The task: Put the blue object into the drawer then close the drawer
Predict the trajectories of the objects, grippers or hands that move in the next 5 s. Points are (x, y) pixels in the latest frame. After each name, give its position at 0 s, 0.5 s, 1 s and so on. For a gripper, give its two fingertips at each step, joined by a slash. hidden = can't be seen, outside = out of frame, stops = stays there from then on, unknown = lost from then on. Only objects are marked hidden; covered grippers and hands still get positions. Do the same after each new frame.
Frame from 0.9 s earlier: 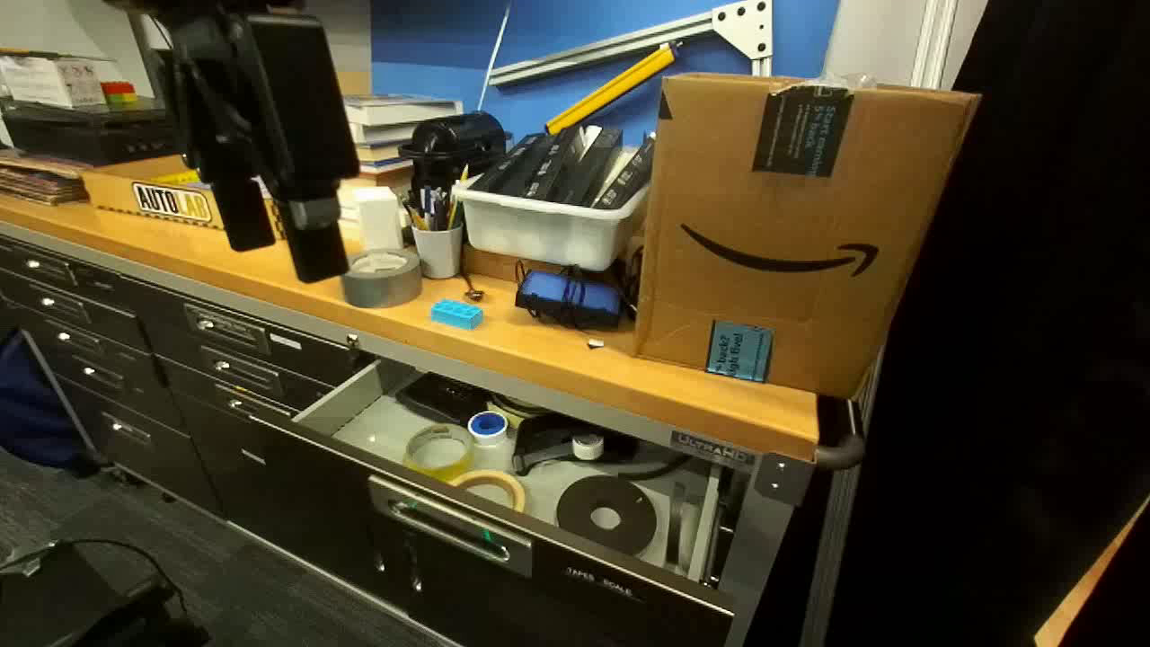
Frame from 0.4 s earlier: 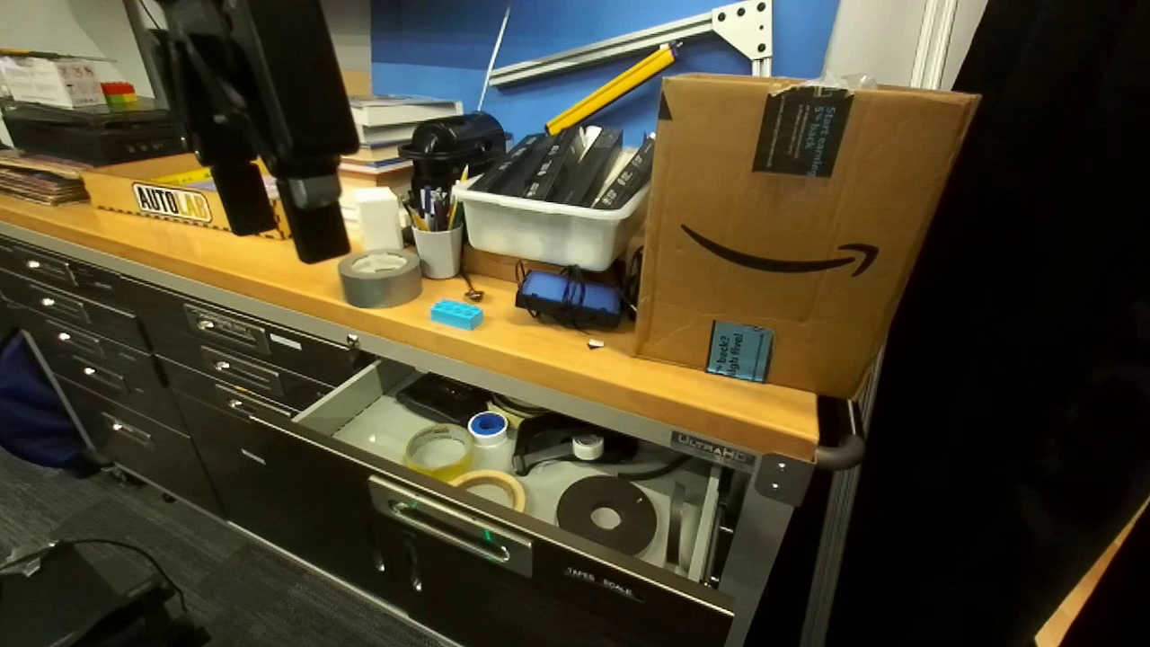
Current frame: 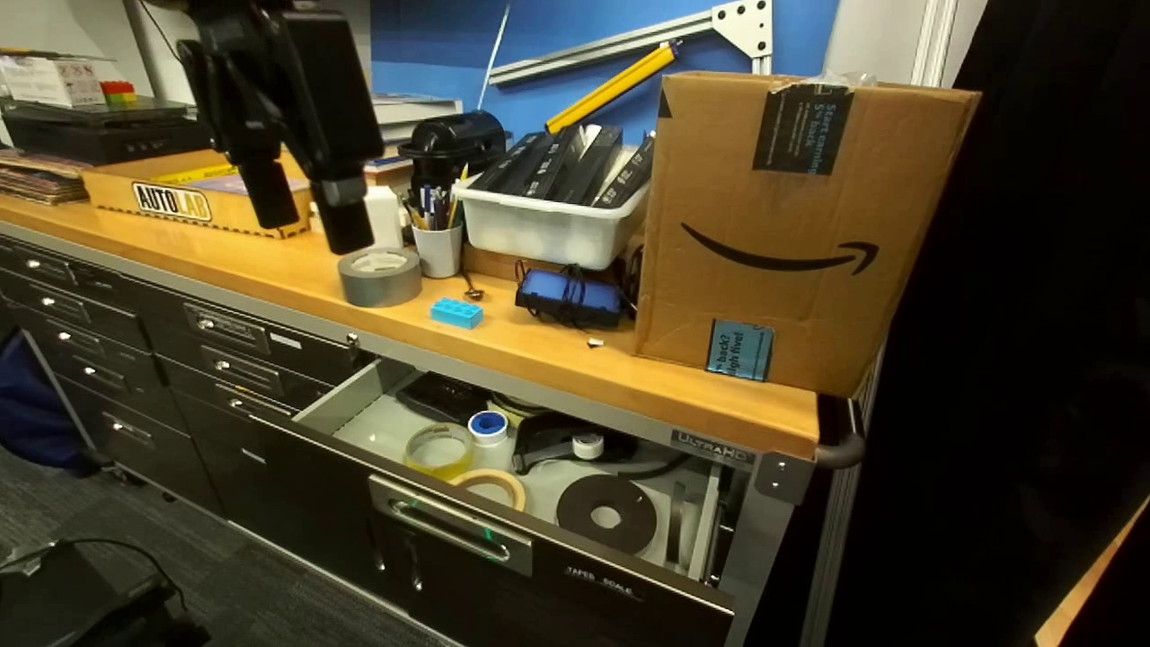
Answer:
blue toy brick: (456, 313) (456, 313) (456, 313) (456, 313) (456, 313) (440, 301) (435, 299) (434, 305) (436, 318) (422, 380) (432, 435)
gripper: (352, 251)/(284, 231) (433, 256)/(371, 242) (465, 290)/(410, 277) (480, 314)/(429, 301) (480, 328)/(430, 313) (472, 328)/(423, 313) (460, 325)/(414, 311) (448, 323)/(430, 318) (447, 336)/(433, 331) (430, 408)/(417, 398) (438, 452)/(401, 424)

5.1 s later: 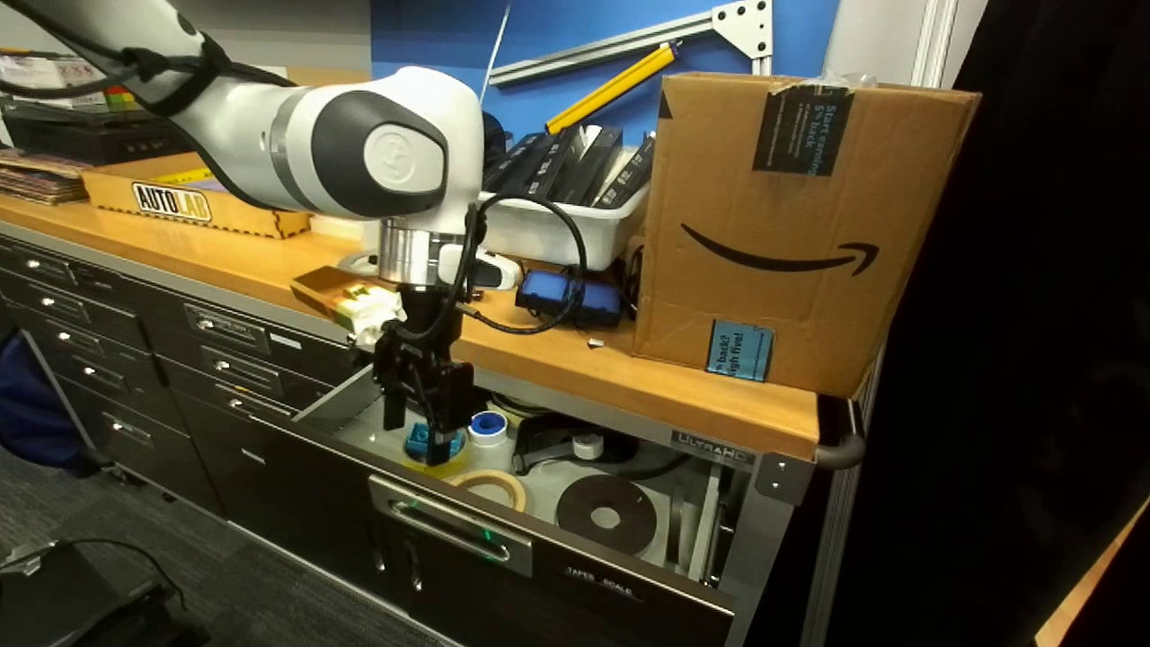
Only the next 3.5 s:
blue toy brick: (433, 442) (436, 444) (447, 432) (459, 418) hidden hidden hidden hidden
black drawer with metal handle: (510, 496) (510, 496) (520, 486) (531, 473) (545, 455) (555, 440) stops
gripper: (437, 462)/(396, 431) (395, 543)/(345, 506) (400, 549)/(351, 526) (426, 513)/(388, 504) (465, 439)/(437, 434) (462, 421)/(437, 412) (411, 409)/(378, 386) (369, 364)/(345, 324)

